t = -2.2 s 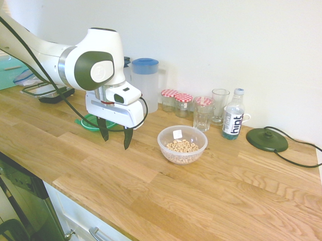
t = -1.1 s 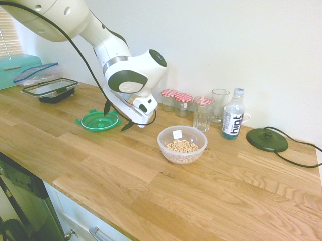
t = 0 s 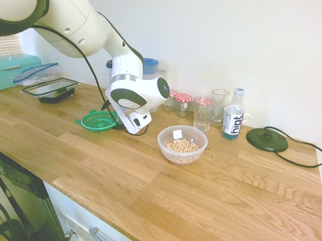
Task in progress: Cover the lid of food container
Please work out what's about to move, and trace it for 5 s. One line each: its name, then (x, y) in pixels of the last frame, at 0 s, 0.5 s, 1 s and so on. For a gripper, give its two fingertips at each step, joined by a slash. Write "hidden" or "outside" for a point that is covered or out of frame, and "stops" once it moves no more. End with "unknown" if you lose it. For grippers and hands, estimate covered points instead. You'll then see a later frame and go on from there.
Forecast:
green lid with white handle: (100, 121) (99, 121) (98, 120) (96, 120) (96, 118) (95, 120) (112, 111) (136, 97) (161, 82) (196, 89) (202, 97)
gripper: (113, 127)/(104, 111) (111, 126)/(102, 110) (109, 127)/(102, 114) (109, 125)/(105, 118) (108, 123)/(108, 122) (108, 124)/(107, 123) (112, 114)/(111, 113) (136, 92)/(135, 92) (166, 61)/(165, 61) (199, 64)/(198, 65) (195, 71)/(194, 73)

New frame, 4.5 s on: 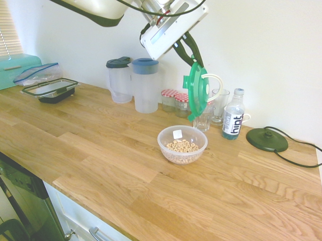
green lid with white handle: (199, 90) (202, 98) (204, 106) (195, 114) (192, 115) (188, 117) (184, 120) (184, 124) (184, 127) (180, 130) (175, 133)
clear plastic bowl of cereal: (182, 145) (182, 145) (182, 145) (182, 145) (182, 145) (182, 145) (182, 145) (182, 145) (181, 145) (175, 145) (173, 144)
gripper: (200, 65)/(199, 66) (195, 71)/(194, 73) (191, 82)/(190, 84) (181, 93)/(180, 94) (178, 93)/(178, 95) (175, 96)/(175, 97) (170, 99)/(170, 100) (170, 103)/(170, 104) (169, 107)/(169, 108) (166, 108)/(166, 109) (162, 110)/(161, 116)

